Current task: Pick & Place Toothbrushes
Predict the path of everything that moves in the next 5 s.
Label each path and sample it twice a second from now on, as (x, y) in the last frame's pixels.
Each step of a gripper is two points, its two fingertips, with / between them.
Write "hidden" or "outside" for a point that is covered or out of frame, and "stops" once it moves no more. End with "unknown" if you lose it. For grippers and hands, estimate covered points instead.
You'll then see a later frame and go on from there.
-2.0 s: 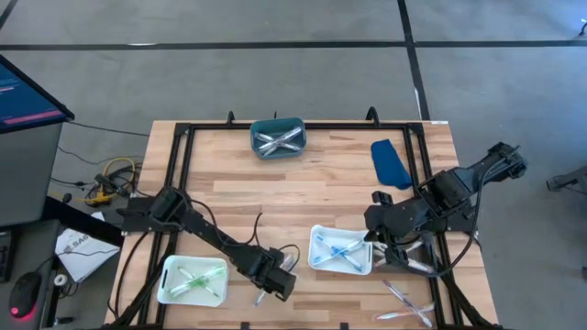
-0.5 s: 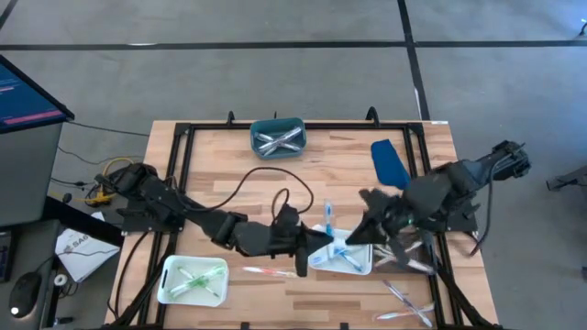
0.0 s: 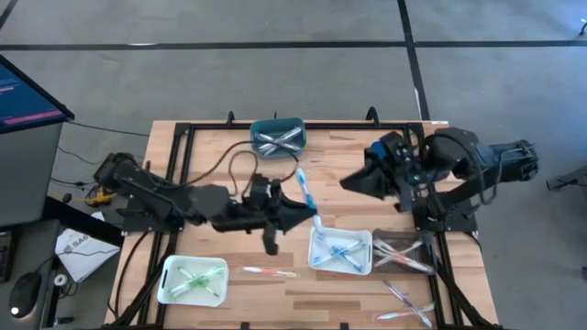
blue wrapped toothbrush: (310, 202) (306, 207) (308, 203) (309, 205) (310, 208) (315, 216) (328, 235) (336, 246) hidden hidden hidden
robot's left gripper: (317, 210)/(317, 210) (311, 213)/(311, 214) (312, 209)/(312, 210) (312, 209)/(312, 210) (312, 212)/(313, 216) (300, 227)/(301, 237) (280, 221)/(284, 229) stops
robot's right gripper: (344, 189)/(343, 186) (311, 203)/(307, 190) (309, 209)/(306, 197) (304, 209)/(302, 200) (304, 208)/(304, 207) (312, 215)/(312, 214) (335, 240)/(336, 239) (333, 252)/(333, 251) (337, 247)/(337, 246) stops

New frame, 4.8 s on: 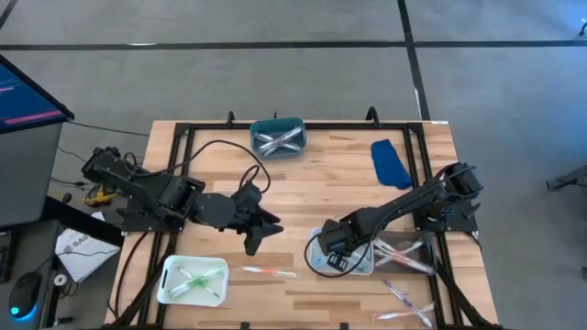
robot's left gripper: (280, 221)/(283, 228) (280, 219)/(283, 226) (280, 219)/(283, 226) (280, 214)/(284, 221) (280, 213)/(284, 221) (281, 210)/(284, 218) (282, 204)/(286, 212) (288, 210)/(292, 218) (295, 216)/(298, 223) (296, 212)/(300, 220) (297, 211)/(301, 218)
robot's right gripper: (341, 248)/(341, 247) (339, 250)/(340, 246) (336, 255)/(341, 242) (325, 241)/(331, 228) (331, 246)/(331, 232) (388, 299)/(384, 283) (398, 305)/(397, 286) (391, 318)/(396, 301) (393, 313)/(403, 300) (402, 311)/(416, 303) (402, 310)/(414, 302)

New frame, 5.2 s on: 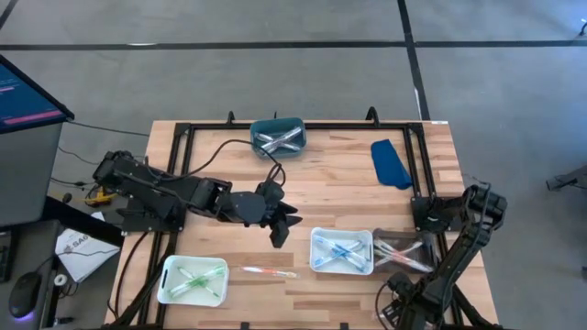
purple wrapped toothbrush: hidden hidden hidden hidden (394, 288) (364, 258) (337, 225) (322, 199) (319, 191) (318, 180) (318, 168)
robot's left gripper: (297, 211)/(301, 218) (297, 211)/(301, 219) (297, 211)/(301, 219) (297, 211)/(301, 219) (297, 213)/(301, 221) (298, 217)/(301, 225) (311, 212)/(309, 214) (310, 208)/(308, 209) (312, 205)/(310, 207) (312, 191)/(311, 192) (312, 177)/(310, 179)
robot's right gripper: (403, 309)/(412, 302) (406, 308)/(410, 306) (409, 309)/(410, 308) (403, 297)/(403, 297) (391, 286)/(391, 286) (372, 271)/(372, 271) (339, 229)/(339, 229) (324, 201)/(324, 201) (321, 195)/(321, 195) (319, 183)/(319, 183) (319, 173)/(319, 173)

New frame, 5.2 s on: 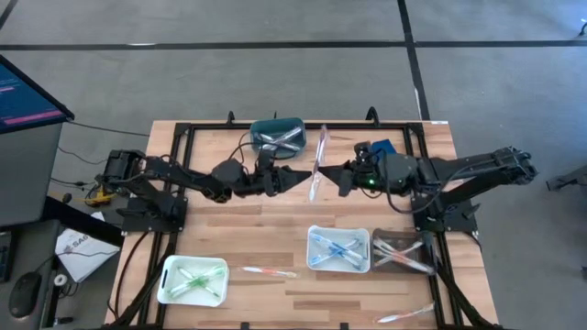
purple wrapped toothbrush: (318, 163) (312, 169) (306, 175) (303, 180) (307, 180) (308, 184) (308, 188) (307, 187) (297, 153) (280, 123) (280, 135)
robot's left gripper: (312, 174)/(310, 175) (311, 171)/(309, 172) (312, 182)/(310, 184) (313, 191)/(312, 193) (313, 196)/(311, 198) (313, 196)/(311, 198) (312, 203)/(312, 203) (312, 203)/(311, 203) (299, 164)/(299, 164) (280, 132)/(281, 132) (274, 143)/(275, 143)
robot's right gripper: (319, 169)/(319, 169) (318, 161)/(318, 161) (317, 172)/(317, 172) (303, 185)/(303, 185) (309, 180)/(309, 180) (310, 186)/(310, 186) (309, 189)/(310, 189) (324, 185)/(327, 181) (345, 181)/(346, 174) (345, 172)/(350, 163) (350, 150)/(356, 143)

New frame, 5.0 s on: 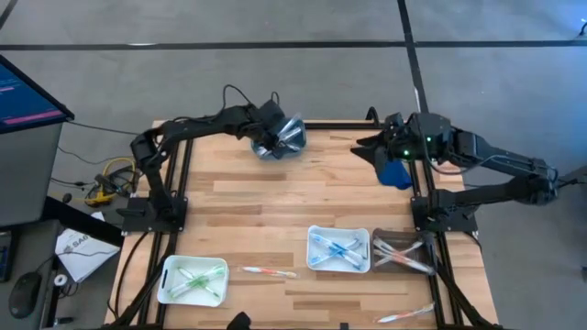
robot's left gripper: (274, 143)/(275, 143) (272, 138)/(273, 139) (273, 137)/(273, 137) (273, 145)/(274, 145) (274, 146)/(276, 148) (275, 130)/(281, 136) (302, 125)/(307, 131) (316, 183)/(318, 192) (299, 243)/(300, 253) (282, 261)/(282, 272) (286, 261)/(286, 271)
robot's right gripper: (350, 150)/(356, 143) (347, 144)/(354, 137) (345, 144)/(352, 137) (345, 144)/(352, 137) (345, 145)/(352, 137) (345, 145)/(352, 137) (344, 148)/(352, 141) (344, 184)/(347, 176) (355, 241)/(357, 231) (365, 307)/(365, 292) outside

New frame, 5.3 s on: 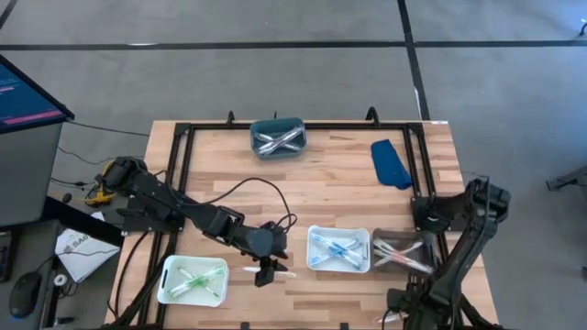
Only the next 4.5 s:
orange wrapped toothbrush: (406, 314) (406, 314) (406, 314) (403, 315) (394, 316) (390, 312) (401, 274) (404, 256) (405, 251) (402, 252)
robot's left gripper: (287, 259)/(287, 269) (287, 259)/(288, 269) (287, 258)/(288, 268) (289, 258)/(289, 268) (297, 256)/(298, 266) (301, 253)/(302, 262) (301, 253)/(302, 262) (301, 253)/(302, 262) (301, 249)/(303, 258) (308, 227)/(312, 234)
robot's right gripper: (410, 324)/(411, 306) (414, 319)/(416, 301) (412, 320)/(415, 303) (410, 320)/(411, 317) (406, 327)/(406, 326) (399, 326)/(399, 326) (388, 287)/(388, 287) (407, 255)/(407, 255) (421, 242)/(421, 242) (420, 244)/(420, 244)

